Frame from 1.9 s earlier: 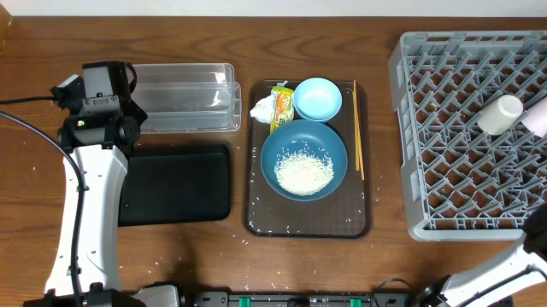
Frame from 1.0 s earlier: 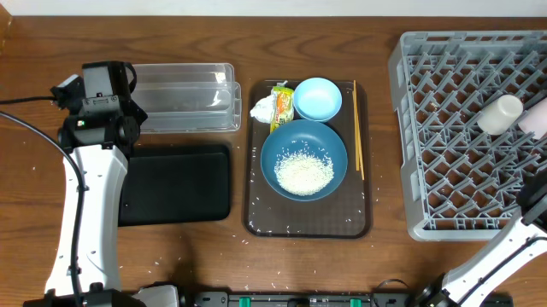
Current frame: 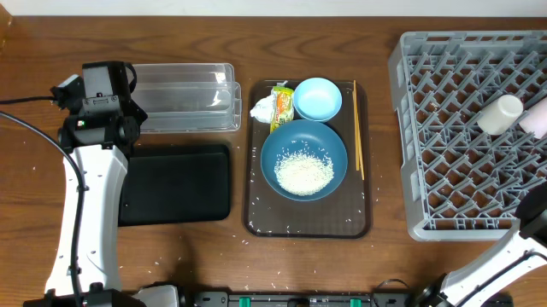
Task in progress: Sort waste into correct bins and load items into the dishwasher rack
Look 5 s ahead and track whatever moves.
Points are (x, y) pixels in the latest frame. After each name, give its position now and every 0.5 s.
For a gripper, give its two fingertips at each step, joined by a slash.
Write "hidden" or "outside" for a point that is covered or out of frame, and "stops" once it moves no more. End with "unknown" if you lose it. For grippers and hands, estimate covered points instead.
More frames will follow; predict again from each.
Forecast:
robot's right gripper: outside outside outside outside (481, 56)/(492, 67) (379, 58)/(419, 60) (332, 63)/(370, 57) (329, 66)/(368, 61) (338, 89)/(363, 88) (341, 96)/(368, 95) (328, 89)/(353, 88)

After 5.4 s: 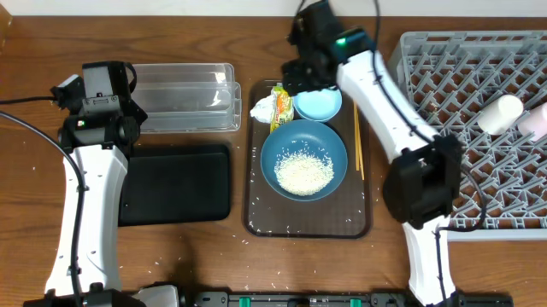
small light blue bowl: (317, 100) (317, 100) (317, 100) (317, 100) (317, 100) (317, 100) (317, 100) (320, 98) (372, 73) (456, 75) (522, 101)
robot's right gripper: (284, 86)/(308, 80) (282, 97)/(305, 90) (286, 103)/(305, 98) (290, 104)/(306, 100) (294, 107)/(306, 103) (295, 106)/(305, 103) (298, 108)/(304, 106) (302, 106)/(302, 106) (336, 65)/(336, 65) (457, 49)/(457, 49) (520, 81)/(520, 81)

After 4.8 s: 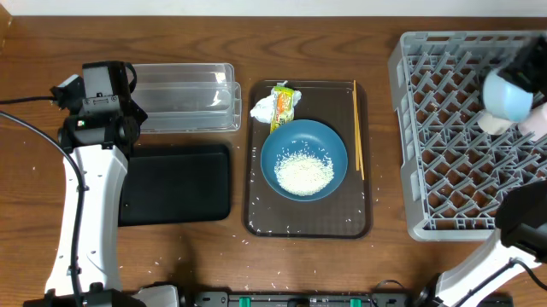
small light blue bowl: (508, 95) (544, 111) (527, 121) (533, 137) (536, 144) (542, 154) (544, 155) (545, 156) (543, 162) stops
robot's right gripper: (503, 72)/(503, 72) outside (542, 109)/(542, 109) outside outside outside outside outside outside outside outside

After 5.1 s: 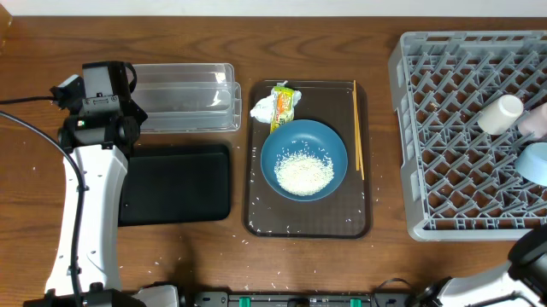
robot's left gripper: (79, 144)/(116, 113) (79, 144)/(116, 113) (79, 144)/(116, 113) (79, 144)/(116, 113) (79, 144)/(116, 113) (79, 144)/(115, 113) (79, 144)/(116, 113) (79, 144)/(116, 113) (79, 144)/(116, 113) (79, 144)/(116, 113) (126, 140)/(154, 105)
robot's right gripper: outside outside outside outside (463, 74)/(489, 91) (367, 90)/(404, 88) (340, 85)/(376, 77) (463, 60)/(512, 74) (521, 86)/outside stops

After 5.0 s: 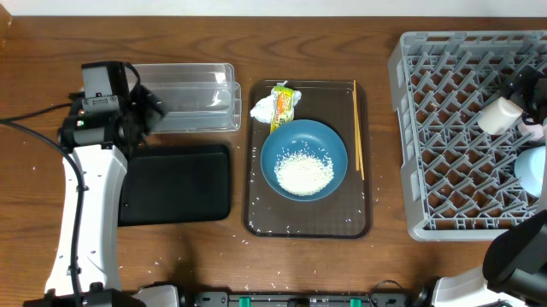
large dark blue bowl: (303, 160) (303, 160) (303, 160) (303, 160) (303, 160) (303, 160) (302, 160) (303, 155) (305, 150) (307, 144) (277, 146)
pile of white rice: (303, 173) (303, 173) (303, 173) (303, 173) (303, 173) (303, 173) (302, 172) (302, 168) (303, 163) (303, 158) (271, 160)
robot's left gripper: (126, 140)/(154, 105) (239, 133)/(275, 119) (306, 140)/(348, 152) (317, 139)/(355, 152) (334, 152)/(365, 173) (327, 154)/(354, 169) (333, 159)/(347, 167) (344, 168)/(350, 172) (345, 169)/(345, 170) (349, 160)/(350, 160) (317, 137)/(318, 137)

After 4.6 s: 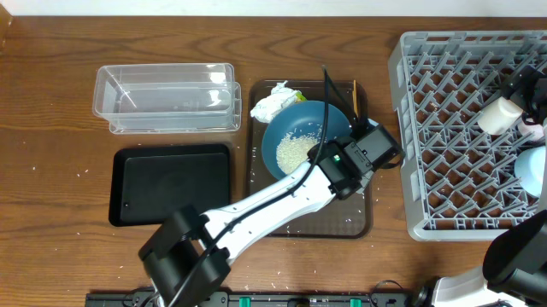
large dark blue bowl: (308, 143) (269, 147) (231, 151) (200, 154) (201, 159) (199, 164) (191, 168) (187, 167) (179, 164) (171, 164) (165, 165)
pile of white rice: (303, 157) (263, 161) (223, 165) (191, 170) (190, 173) (188, 177) (180, 184) (174, 189) stops
robot's left gripper: (347, 160)/(348, 160) (301, 131)/(303, 131) (251, 121)/(252, 121) (225, 120)/(226, 119) (222, 123)/(223, 122) (208, 126)/(209, 125) (192, 129)/(192, 128) (180, 135)/(180, 134) (167, 129)/(167, 128) (150, 131)/(150, 131) (143, 132)/(142, 131)

